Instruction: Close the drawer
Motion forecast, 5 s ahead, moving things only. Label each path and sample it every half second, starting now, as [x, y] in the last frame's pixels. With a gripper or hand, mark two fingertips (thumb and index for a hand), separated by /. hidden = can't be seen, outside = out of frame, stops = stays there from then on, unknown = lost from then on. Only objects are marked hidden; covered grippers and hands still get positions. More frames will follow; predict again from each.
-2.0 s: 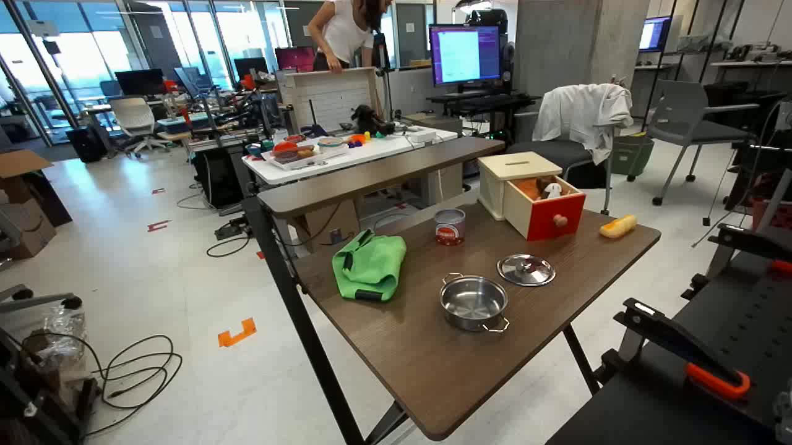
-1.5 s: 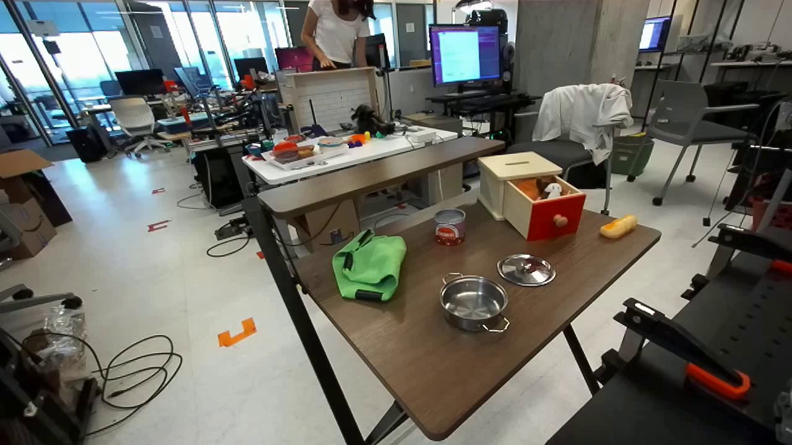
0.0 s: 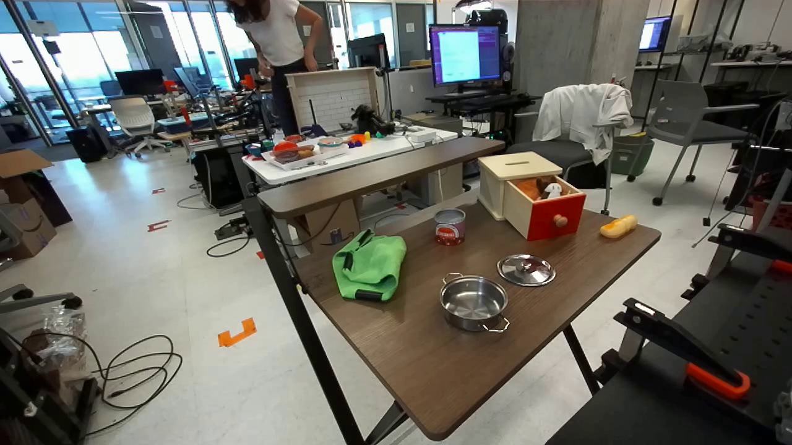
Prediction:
human hand on the left: [270, 75]/[265, 80] [251, 90]/[244, 94] [250, 90]/[243, 94] [250, 90]/[243, 94] [250, 90]/[243, 94] [251, 90]/[244, 94] [249, 91]/[240, 95] [248, 94]/[241, 99] [251, 96]/[247, 101] stops
human hand on the right: [306, 67]/[311, 72] [301, 69]/[292, 74] [299, 69]/[290, 74] [299, 69]/[290, 74] [299, 69]/[290, 74] [299, 69]/[289, 74] [298, 69]/[288, 74] [294, 71]/[290, 76] stops
gripper: outside outside outside [761, 35]/[713, 29] [694, 113]/[646, 116] [675, 135]/[627, 139] [676, 135]/[628, 140] [672, 155]/[624, 162] [651, 184]/[604, 194] [616, 202]/[572, 212] [595, 204]/[553, 213]

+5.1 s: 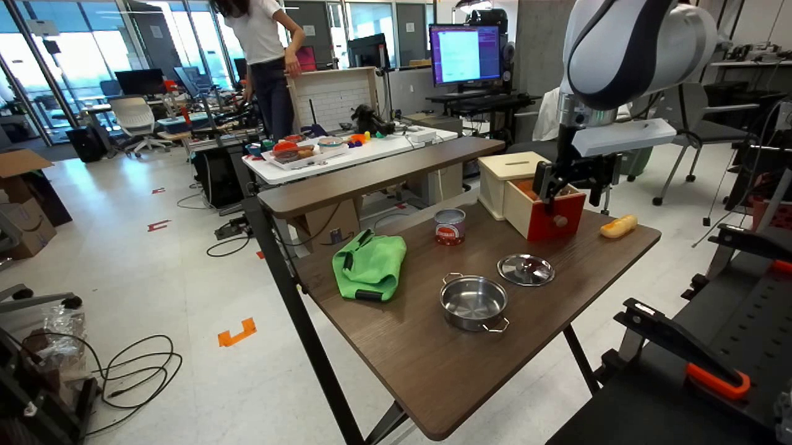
wooden drawer with red front: [544, 208] [540, 207] [536, 204] [533, 201] [531, 198] stops
human hand on the left: [251, 96]/[247, 101] outside outside outside outside [108, 137]/[106, 151] [98, 140]/[93, 153] [126, 146]/[119, 157] outside outside outside
human hand on the right: [288, 73]/[293, 79] [287, 73]/[293, 79] [283, 73]/[293, 79] [251, 65]/[257, 73] [219, 57]/[220, 67] [206, 111]/[213, 118] [221, 109]/[229, 115] [213, 123]/[218, 131] [311, 130]/[310, 141] [405, 134]/[399, 147] [481, 122]/[476, 134]
gripper: [592, 204]/[550, 213] [579, 211]/[538, 217] [573, 207]/[531, 212] [572, 206]/[530, 210] [564, 193]/[523, 195] [559, 192]/[519, 193] [557, 190]/[517, 190] [552, 193]/[513, 193] [545, 196]/[507, 197] [552, 198]/[515, 199] [575, 190]/[536, 195]

